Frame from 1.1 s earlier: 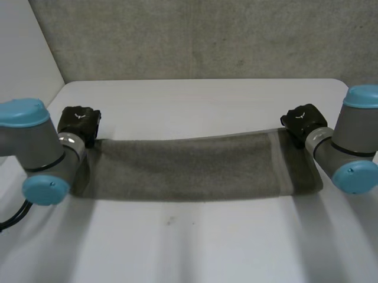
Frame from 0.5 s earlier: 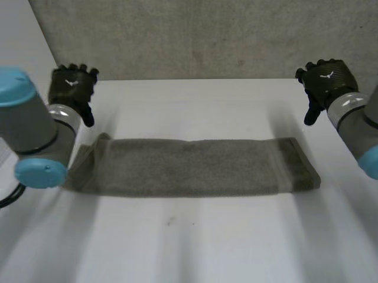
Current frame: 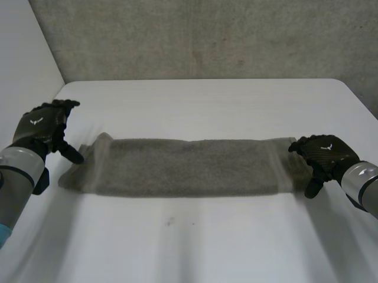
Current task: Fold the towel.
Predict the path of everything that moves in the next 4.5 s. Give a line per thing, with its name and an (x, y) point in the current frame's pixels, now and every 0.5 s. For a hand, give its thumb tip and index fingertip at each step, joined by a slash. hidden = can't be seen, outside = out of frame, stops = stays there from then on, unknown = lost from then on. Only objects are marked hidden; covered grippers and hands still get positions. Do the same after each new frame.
gray towel: (191, 167) (188, 167) (236, 175) (203, 173) (191, 174) (193, 174) (202, 172) (181, 179) stops
left five-fingered robot hand: (81, 162)/(78, 104) (85, 172)/(83, 117) (84, 173)/(81, 117) (84, 173)/(82, 117) (99, 175)/(100, 119) (152, 178)/(163, 120) (163, 203)/(175, 147) (99, 179)/(97, 117) (149, 146)/(154, 78) (154, 209)/(151, 159)
right five-fingered robot hand: (308, 196)/(289, 150) (317, 182)/(310, 165) (377, 172)/(373, 152) (207, 144)/(190, 120) (160, 214)/(128, 178) (245, 196)/(224, 153) (263, 157)/(250, 136) (152, 212)/(132, 202) (211, 165)/(191, 107) (205, 201)/(187, 159)

